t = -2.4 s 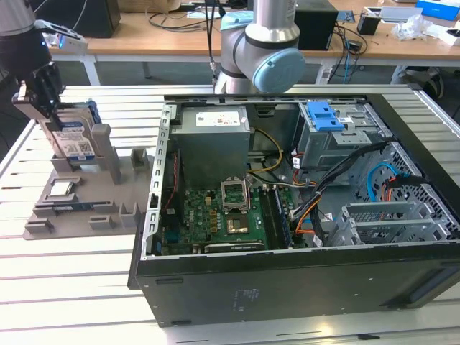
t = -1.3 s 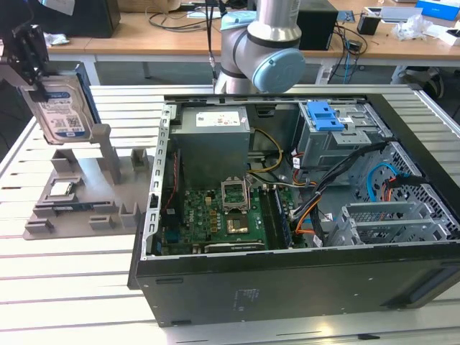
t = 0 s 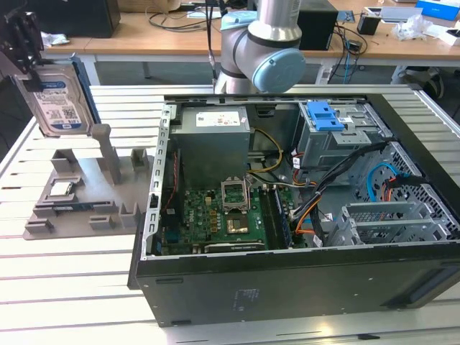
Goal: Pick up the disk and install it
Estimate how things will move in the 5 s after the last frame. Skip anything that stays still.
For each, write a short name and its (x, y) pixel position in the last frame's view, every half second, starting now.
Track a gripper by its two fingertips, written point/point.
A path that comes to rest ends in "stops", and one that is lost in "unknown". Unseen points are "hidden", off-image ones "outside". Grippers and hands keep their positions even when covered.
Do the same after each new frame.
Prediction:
hard disk in blue caddy: (60, 99) (57, 94) (55, 88) (53, 83) (51, 78) (49, 73) (46, 68) (44, 62) (42, 57) (39, 50) (35, 43)
gripper: (40, 83)/(35, 91) (37, 76)/(31, 84) (35, 71)/(29, 79) (32, 66)/(26, 74) (29, 60)/(23, 68) (27, 56)/(21, 63) (25, 51)/(18, 59) (23, 46)/(16, 54) (20, 40)/(12, 47) (16, 32)/(8, 40) (11, 23)/(4, 30)

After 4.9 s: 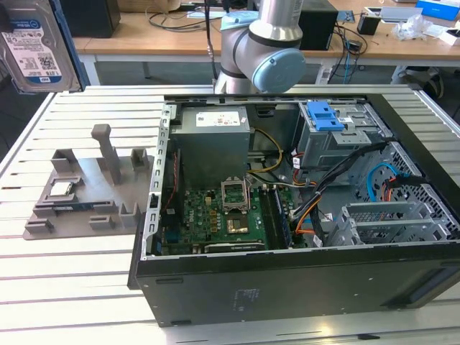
hard disk in blue caddy: (36, 45) (33, 37) (33, 33) (38, 33) (47, 35) (59, 37) (66, 39) (72, 41) (78, 44) (84, 46) (90, 49)
gripper: (13, 26)/(5, 33) (7, 13)/outside (7, 13)/outside (13, 13)/(5, 19) (22, 14)/(15, 21) (33, 16)/(27, 23) (51, 17)/(45, 25) (62, 19)/(56, 27) (67, 20)/(62, 28) (67, 23)/(62, 32) (67, 26)/(62, 35)

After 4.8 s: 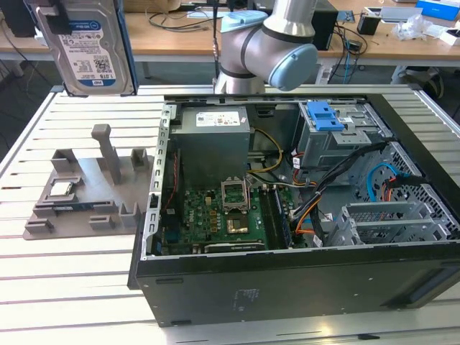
hard disk in blue caddy: (88, 47) (94, 50) (104, 52) (123, 54) (144, 56) (163, 57) (186, 57) (205, 58) (222, 58) (245, 59) (258, 61)
gripper: (67, 25)/(61, 34) (72, 28)/(67, 37) (84, 30)/(79, 39) (102, 32)/(98, 41) (124, 33)/(121, 43) (145, 34)/(143, 44) (165, 36)/(164, 45) (189, 36)/(189, 46) (205, 37)/(206, 47) (225, 38)/(227, 47) (245, 38)/(247, 48)

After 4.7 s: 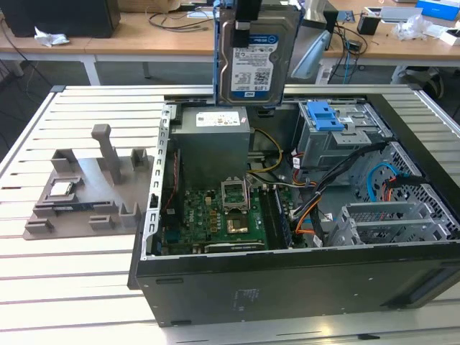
hard disk in blue caddy: (254, 59) (261, 62) (269, 65) (277, 68) (278, 69) (278, 69) (278, 70) (278, 70) stops
gripper: (234, 38)/(236, 48) (250, 39)/(253, 48) (254, 43)/(257, 53) (257, 47)/(260, 58) (258, 48)/(261, 59) (258, 49)/(261, 60) (258, 50)/(261, 60) stops

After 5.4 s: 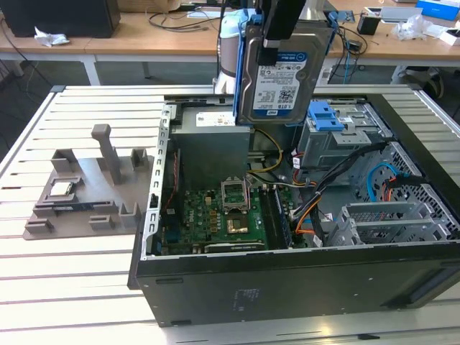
hard disk in blue caddy: (280, 75) (281, 78) (282, 82) (283, 87) (284, 90) (286, 93) (286, 96) (287, 98) (288, 101) (290, 106) (292, 110)
gripper: (259, 54)/(262, 65) (260, 57)/(263, 69) (261, 62)/(264, 74) (262, 66)/(265, 78) (263, 69)/(266, 81) (263, 72)/(267, 85) (264, 74)/(268, 88) (264, 77)/(268, 91) (265, 80)/(269, 93) (266, 84)/(271, 99) (267, 89)/(272, 104)

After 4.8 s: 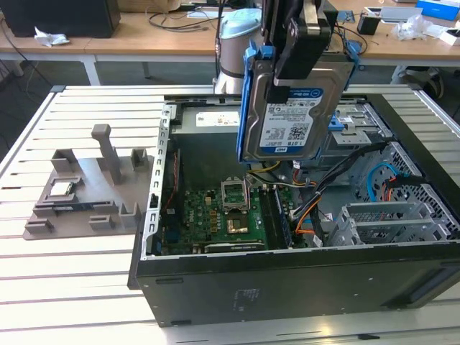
hard disk in blue caddy: (291, 109) (293, 113) (294, 117) (296, 120) (301, 121) (309, 125) (319, 132) (329, 138) (345, 142) (360, 148) (374, 155)
gripper: (267, 87)/(271, 102) (268, 91)/(273, 106) (269, 96)/(274, 111) (271, 98)/(275, 114) (276, 99)/(281, 115) (285, 101)/(290, 117) (292, 107)/(298, 124) (304, 115)/(311, 132) (317, 119)/(325, 137) (333, 124)/(342, 142) (349, 131)/(359, 150)

